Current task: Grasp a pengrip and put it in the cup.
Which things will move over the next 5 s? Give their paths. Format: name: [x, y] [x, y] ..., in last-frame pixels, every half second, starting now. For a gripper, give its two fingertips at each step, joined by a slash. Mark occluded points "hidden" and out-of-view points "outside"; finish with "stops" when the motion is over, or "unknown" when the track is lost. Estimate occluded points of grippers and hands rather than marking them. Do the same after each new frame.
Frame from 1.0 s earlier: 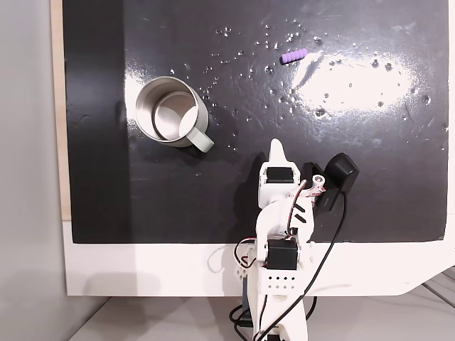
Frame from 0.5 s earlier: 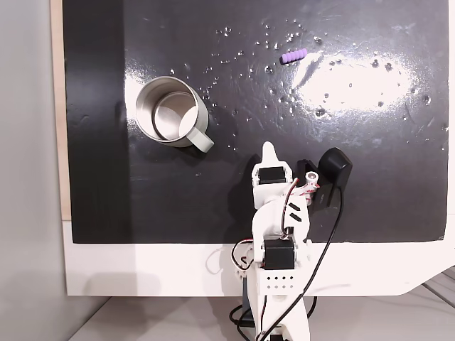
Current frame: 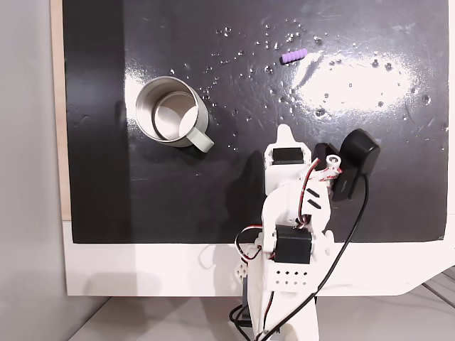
gripper: [284, 129]/[284, 129] [314, 79]/[314, 79] [310, 71]/[310, 71] [307, 68]/[309, 49] [303, 68]/[304, 44] [300, 72]/[301, 50] [296, 70]/[296, 67] [303, 56]/[303, 55] [280, 44]/[280, 43] [198, 97]/[198, 96] [183, 108]/[182, 107]

